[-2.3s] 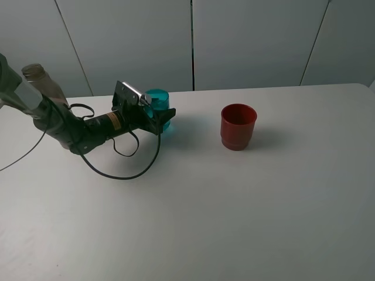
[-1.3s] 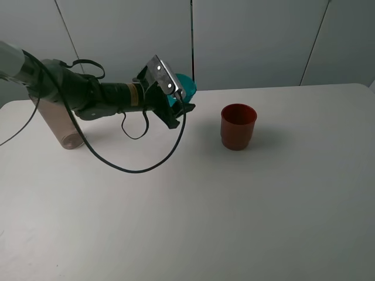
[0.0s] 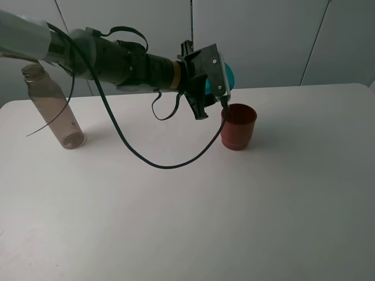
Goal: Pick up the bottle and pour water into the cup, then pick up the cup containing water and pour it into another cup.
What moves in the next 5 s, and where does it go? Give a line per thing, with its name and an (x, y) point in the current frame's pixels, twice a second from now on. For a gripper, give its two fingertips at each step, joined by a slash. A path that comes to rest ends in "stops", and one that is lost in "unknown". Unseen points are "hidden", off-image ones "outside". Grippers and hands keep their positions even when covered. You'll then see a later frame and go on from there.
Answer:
teal translucent cup: (214, 80) (216, 78) (216, 79) (214, 80) (212, 81) (215, 77) (221, 73) (223, 76) stops
black robot gripper: (224, 95)/(217, 68) (224, 93)/(220, 65) (222, 94)/(221, 65) (217, 95)/(219, 66) (214, 95)/(219, 66) (216, 92)/(222, 62) (220, 88)/(229, 59) (219, 89)/(234, 64) stops

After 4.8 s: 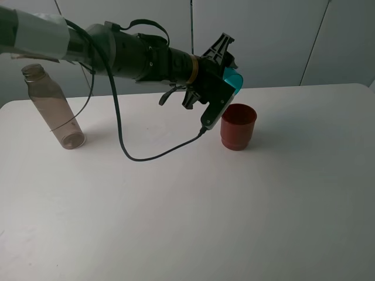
teal translucent cup: (226, 78) (220, 75) (208, 70) (195, 63) (190, 73) (183, 84) (173, 97) (163, 110) (158, 115) stops
black robot gripper: (217, 88)/(237, 67) (219, 86)/(228, 64) (219, 79)/(209, 61) (211, 61)/(187, 54) (207, 71)/(182, 65) (201, 82)/(175, 77) (190, 95)/(165, 90) (180, 108)/(155, 102) (177, 111)/(149, 104) (176, 91)/(145, 83) outside

